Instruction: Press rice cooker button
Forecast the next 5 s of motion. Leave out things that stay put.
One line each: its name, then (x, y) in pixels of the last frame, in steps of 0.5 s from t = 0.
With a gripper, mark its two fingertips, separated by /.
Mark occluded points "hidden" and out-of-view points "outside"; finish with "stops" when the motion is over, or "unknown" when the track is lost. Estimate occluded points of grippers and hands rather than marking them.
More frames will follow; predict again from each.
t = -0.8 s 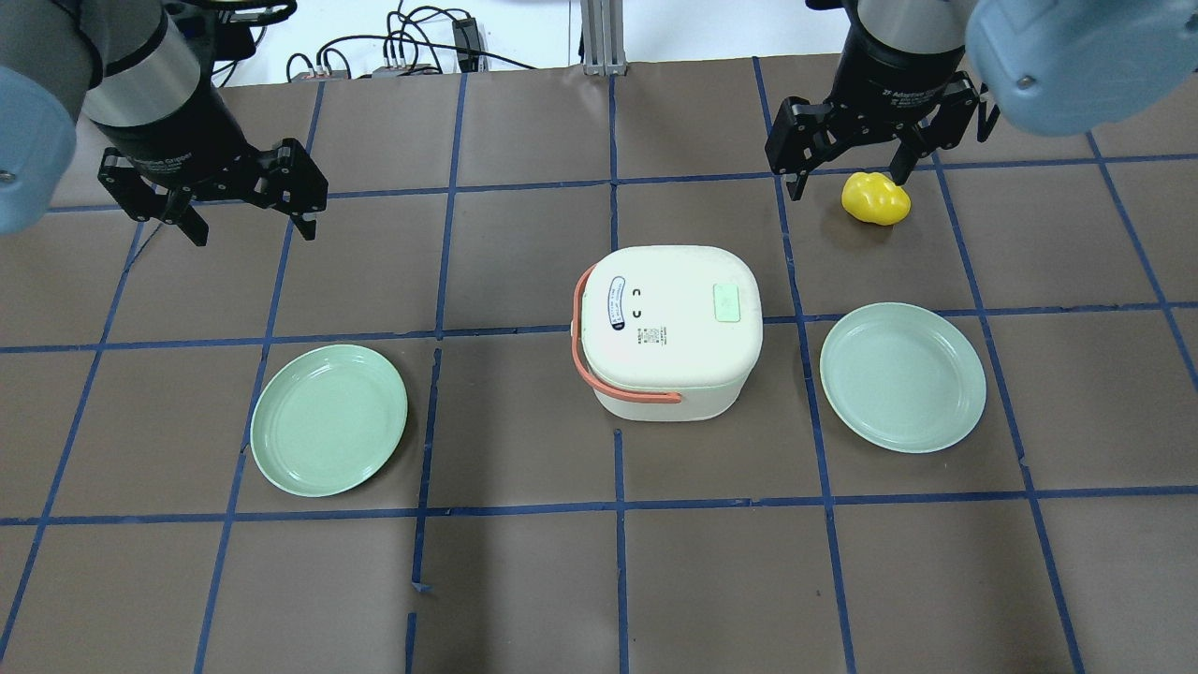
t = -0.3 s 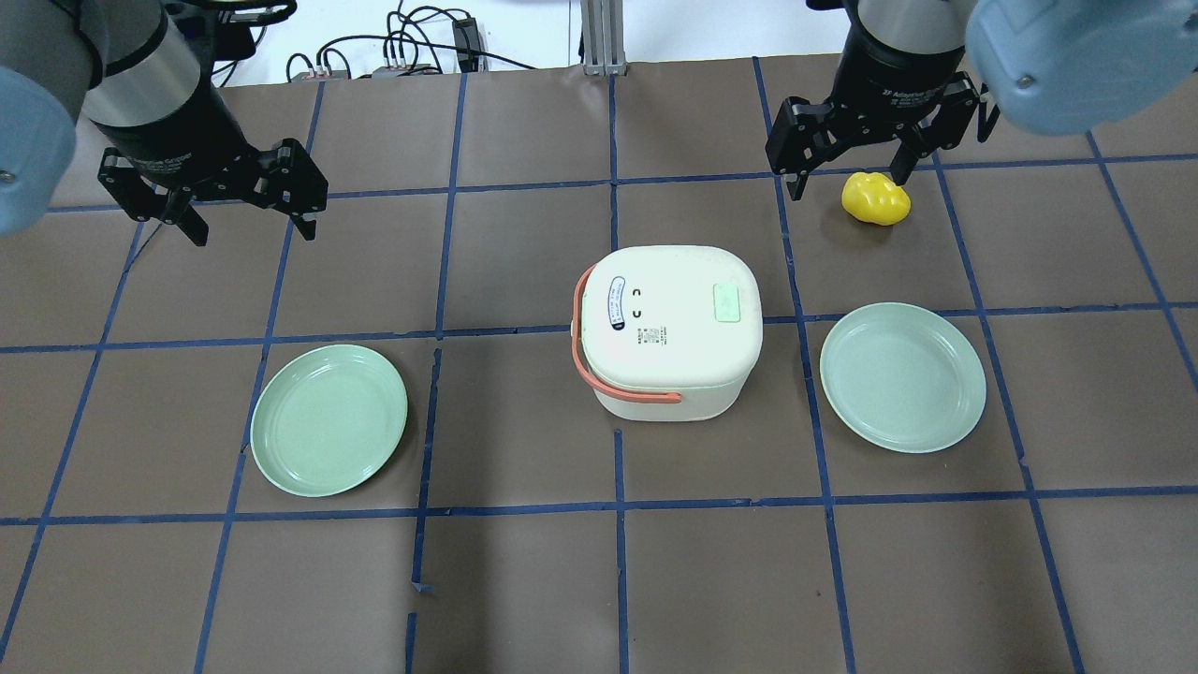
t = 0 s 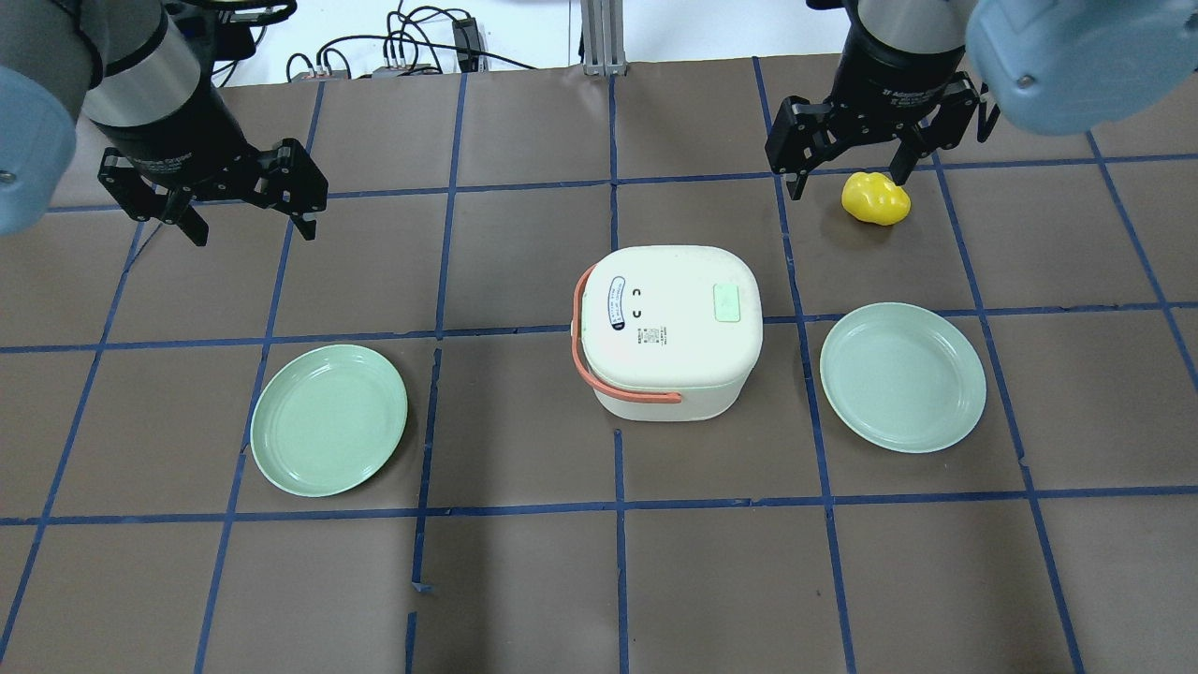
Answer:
robot's right gripper: (798, 190)/(893, 177) (798, 190)/(894, 177) (798, 189)/(894, 176) (799, 189)/(895, 175) (804, 175)/(902, 162) (774, 175)/(858, 174) (733, 226)/(760, 228) (734, 266)/(735, 266) (727, 273)/(728, 273) (727, 277)/(728, 277) (730, 287)/(731, 287)

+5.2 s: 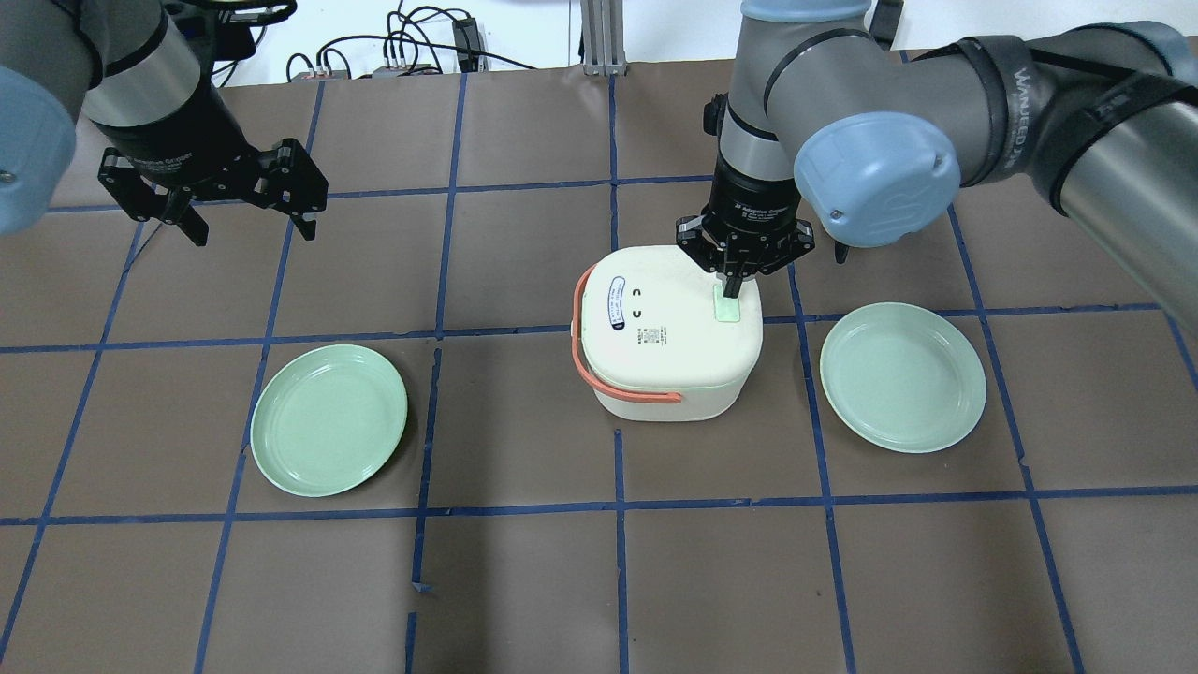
robot's right gripper: (732, 290)/(733, 290) (732, 292)/(733, 292) (731, 293)/(732, 293) (730, 296)/(731, 296) (730, 271)/(734, 271) (765, 214)/(799, 215) (798, 197)/(897, 196) (803, 198)/(903, 196) (804, 195)/(904, 193) (794, 189)/(894, 189) (793, 190)/(892, 190)

